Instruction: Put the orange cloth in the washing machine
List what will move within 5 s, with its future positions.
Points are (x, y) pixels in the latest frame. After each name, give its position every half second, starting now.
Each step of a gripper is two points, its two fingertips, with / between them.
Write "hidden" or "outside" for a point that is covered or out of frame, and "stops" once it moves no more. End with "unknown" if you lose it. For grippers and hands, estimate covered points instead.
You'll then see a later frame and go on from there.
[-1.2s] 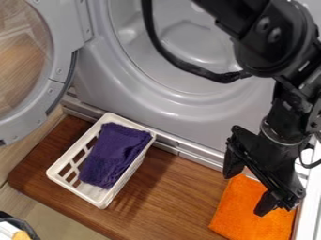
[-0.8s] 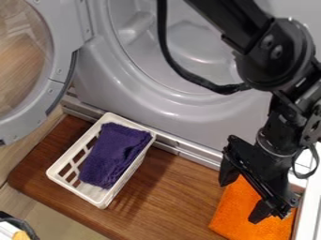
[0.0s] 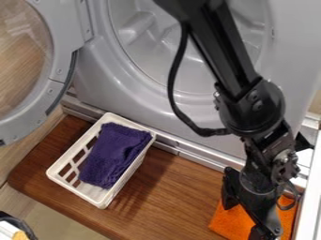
orange cloth: (254, 212) (253, 213) (244, 218) (236, 223) (221, 212) (198, 169) (185, 127) (181, 91) (188, 77) (197, 72) (199, 72)
black robot gripper: (226, 208)/(252, 238) (229, 217)/(252, 238) (224, 224)/(240, 238) (219, 231)/(228, 238) (202, 213)/(211, 224) (176, 172)/(187, 183) (163, 134)/(175, 144) (161, 99)/(172, 108) (171, 84)/(182, 92) (181, 78)/(194, 86) (183, 77)/(203, 88)

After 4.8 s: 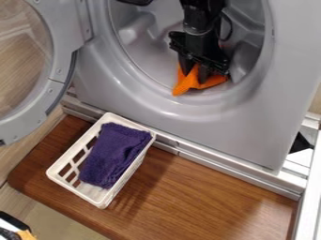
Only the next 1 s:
orange cloth: (202, 70) (195, 74) (194, 78)
black robot gripper: (186, 76)/(202, 84) (177, 79)/(203, 93) (182, 77)/(210, 96)

